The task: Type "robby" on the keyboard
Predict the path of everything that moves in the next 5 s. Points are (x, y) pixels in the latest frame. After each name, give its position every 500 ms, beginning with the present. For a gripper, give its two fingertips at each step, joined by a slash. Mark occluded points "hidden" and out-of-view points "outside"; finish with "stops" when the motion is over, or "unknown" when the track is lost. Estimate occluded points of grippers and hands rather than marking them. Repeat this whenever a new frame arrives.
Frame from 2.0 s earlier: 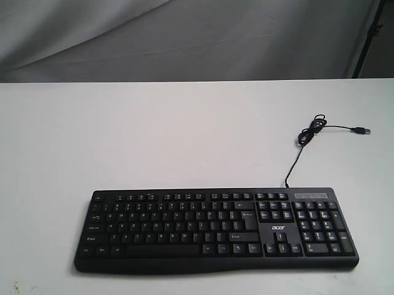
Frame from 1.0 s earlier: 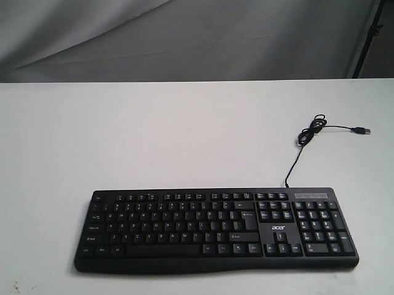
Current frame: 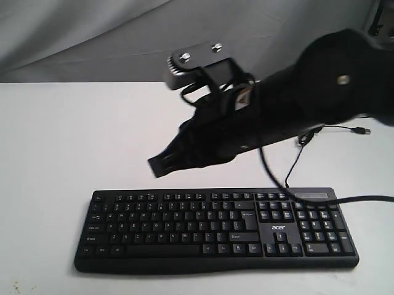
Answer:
robot's right gripper: (174, 149)/(174, 149) (137, 185)/(137, 185) (140, 203)/(140, 203) (140, 204)/(140, 204) (140, 204)/(140, 204) (141, 210)/(141, 210) (142, 211)/(142, 211) (142, 210)/(142, 210) (184, 192)/(184, 192) (199, 204)/(199, 204) (200, 207)/(200, 207)

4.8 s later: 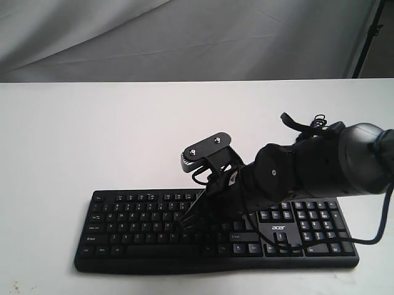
robot's right gripper: (201, 208)/(201, 208) (200, 207)/(200, 207) (199, 208)/(199, 208) (199, 210)/(199, 210) (197, 202)/(197, 202) (164, 197)/(164, 197) (152, 228)/(152, 228) (156, 232)/(156, 232) (158, 235)/(158, 235) (158, 230)/(158, 230) (158, 228)/(158, 228)

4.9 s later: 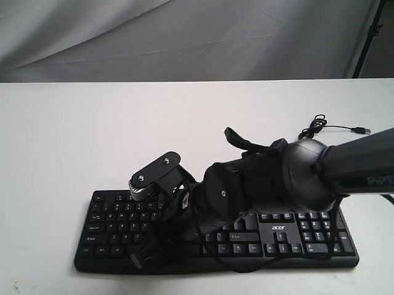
robot's right gripper: (160, 233)/(160, 233) (155, 204)/(155, 204) (160, 195)/(160, 195) (162, 202)/(162, 202) (163, 203)/(163, 203) (164, 210)/(164, 210) (163, 200)/(163, 200) (209, 179)/(209, 179) (254, 150)/(254, 150) (315, 127)/(315, 127) outside

